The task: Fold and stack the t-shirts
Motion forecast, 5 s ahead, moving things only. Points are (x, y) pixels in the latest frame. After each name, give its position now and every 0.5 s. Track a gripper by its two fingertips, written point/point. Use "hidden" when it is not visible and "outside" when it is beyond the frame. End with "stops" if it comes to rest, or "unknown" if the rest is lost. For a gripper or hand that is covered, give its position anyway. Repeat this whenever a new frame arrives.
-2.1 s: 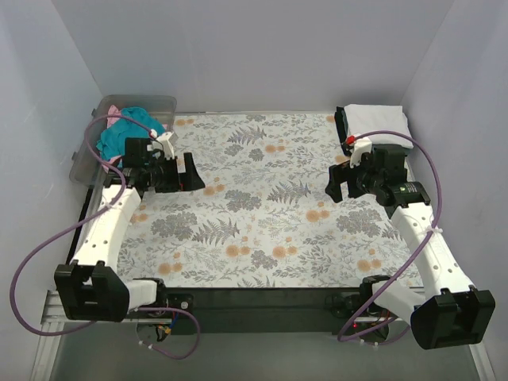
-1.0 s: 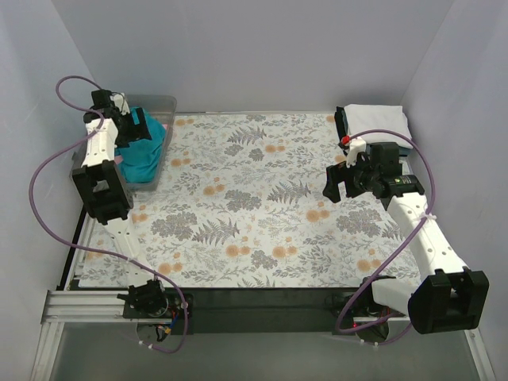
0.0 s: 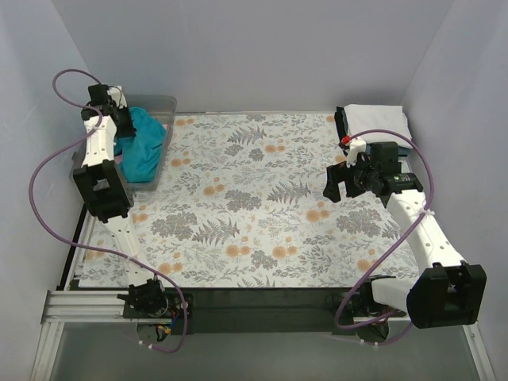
teal t-shirt: (139, 147) (160, 111) (206, 145) (270, 236) (270, 236) (270, 236) (270, 236) (270, 236) (271, 231) (263, 220) (257, 222)
robot's left gripper: (134, 135)/(136, 134) (136, 86)/(138, 86) (180, 23)/(183, 24) (187, 164)/(209, 165) (234, 235)/(242, 251) (275, 261)/(275, 277) (311, 258)/(311, 275) (317, 261)/(317, 272) (300, 225)/(301, 227) (189, 170)/(190, 171) (181, 199)/(182, 199)
robot's right gripper: (324, 193)/(346, 183) (326, 191)/(347, 182) (329, 190)/(351, 182) (339, 189)/(362, 180) (336, 210)/(351, 203) (328, 218)/(338, 216) (334, 218)/(344, 218) (336, 217)/(345, 218) (336, 217)/(345, 218) (335, 216)/(343, 216) (310, 231)/(318, 227)

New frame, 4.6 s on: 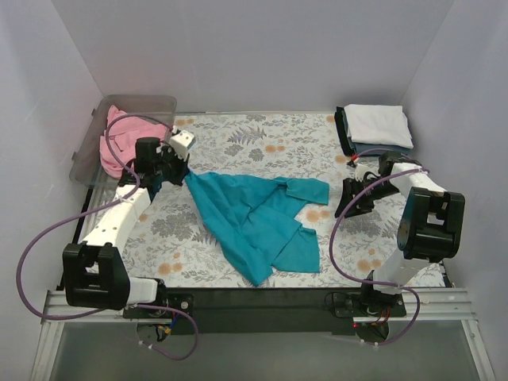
teal t-shirt: (260, 219) (257, 223) (265, 211) (283, 190) (284, 191) (282, 192) (265, 202) (253, 210) (254, 209) (253, 206) (249, 198)
robot's left gripper: (189, 170)/(190, 171) (181, 199)/(182, 199) (183, 194)/(184, 194) (178, 185)/(180, 185) (233, 183)/(241, 198) (265, 227)/(266, 230) (221, 238)/(221, 240) (198, 265)/(198, 267) (203, 230)/(204, 231) (207, 215)/(208, 216) (200, 204)/(201, 205)
robot's right gripper: (335, 216)/(343, 216) (310, 231)/(318, 227) (312, 223)/(312, 223) (366, 198)/(366, 198) (359, 224)/(359, 224) (358, 212)/(358, 212) (352, 221)/(352, 221) (313, 258)/(313, 248) (337, 266)/(340, 251) (344, 275)/(346, 261) (346, 230)/(346, 230)

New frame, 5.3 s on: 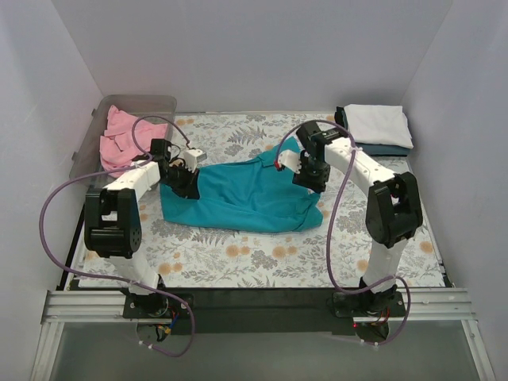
robot's left gripper: (199, 196)/(200, 197) (197, 202)/(198, 202) (196, 205)/(197, 206) (196, 207)/(197, 208) (195, 220)/(196, 223) (192, 222)/(195, 229) (205, 225)/(205, 226) (200, 257)/(199, 266) (201, 213)/(205, 220) (209, 228)/(211, 232) (225, 260)/(224, 274)
robot's right gripper: (318, 192)/(321, 181) (334, 191)/(342, 190) (310, 190)/(318, 191) (310, 195)/(314, 195) (325, 183)/(325, 183) (327, 202)/(327, 202) (329, 207)/(329, 207) (329, 205)/(329, 205) (330, 208)/(330, 208) stops

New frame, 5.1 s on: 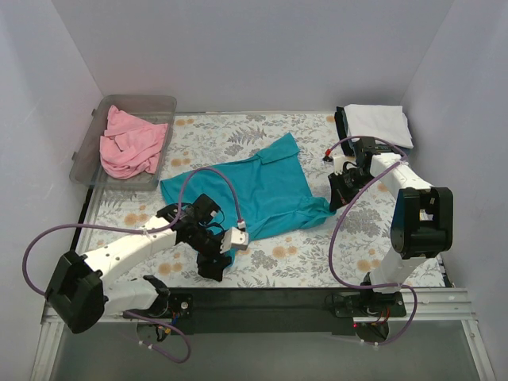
robot's left gripper: (223, 263)/(222, 279) (212, 240)/(214, 246) (220, 239)/(225, 250) (233, 232)/(234, 233) (238, 220)/(241, 224) (223, 238)/(227, 245) (222, 245)/(229, 254) (230, 243)/(232, 248) (230, 233)/(232, 248) (242, 239)/(226, 265) (243, 249)/(224, 265)

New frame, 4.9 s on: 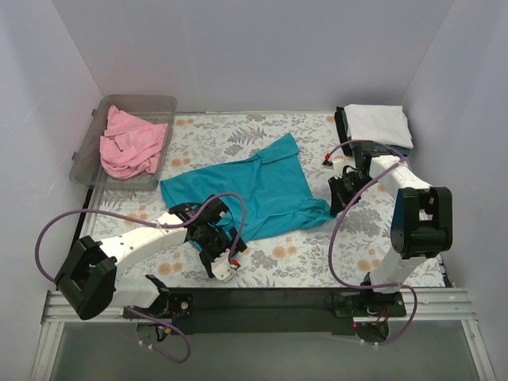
teal t-shirt: (247, 198) (247, 198) (248, 196) (260, 157) (274, 113) (275, 128) (270, 105) (284, 69) (276, 110) (266, 160) (260, 180)
robot's left gripper: (243, 248)/(224, 265) (236, 249)/(227, 257) (233, 248)/(231, 249) (196, 118)/(197, 120) (174, 79)/(176, 80) (172, 83)/(174, 85) (183, 59)/(185, 59) (178, 48)/(180, 49) (197, 157)/(198, 159) (194, 206)/(195, 208) (189, 217)/(193, 233)
robot's right gripper: (331, 214)/(331, 214) (331, 214)/(331, 214) (331, 214)/(331, 214) (382, 119)/(382, 119) (402, 68)/(402, 68) (407, 59)/(407, 59) (377, 40)/(377, 40) (393, 10)/(393, 10) (351, 136)/(351, 136) (345, 186)/(345, 186) (335, 232)/(336, 211)

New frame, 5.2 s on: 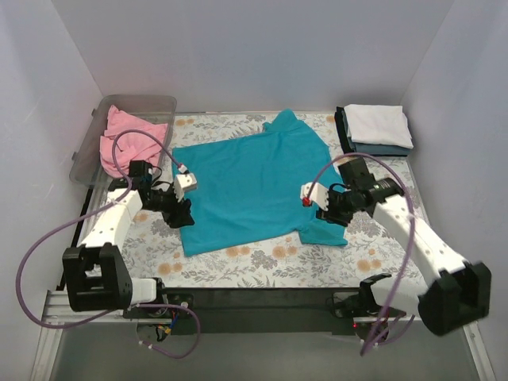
teal t-shirt: (258, 187) (258, 187) (258, 197) (259, 211) stops
robot's left gripper: (190, 212)/(195, 223) (186, 203)/(194, 207) (184, 212)/(190, 217) (187, 183)/(195, 189) (183, 148)/(194, 151) (183, 151)/(195, 153) stops
robot's right gripper: (328, 222)/(329, 212) (323, 213)/(324, 211) (325, 242)/(325, 240) (319, 173)/(321, 170) (317, 142)/(322, 140) (312, 143)/(320, 140) (305, 142)/(316, 138) (299, 138)/(312, 134) (296, 138)/(309, 133) (297, 144)/(310, 139) (301, 144)/(301, 144)

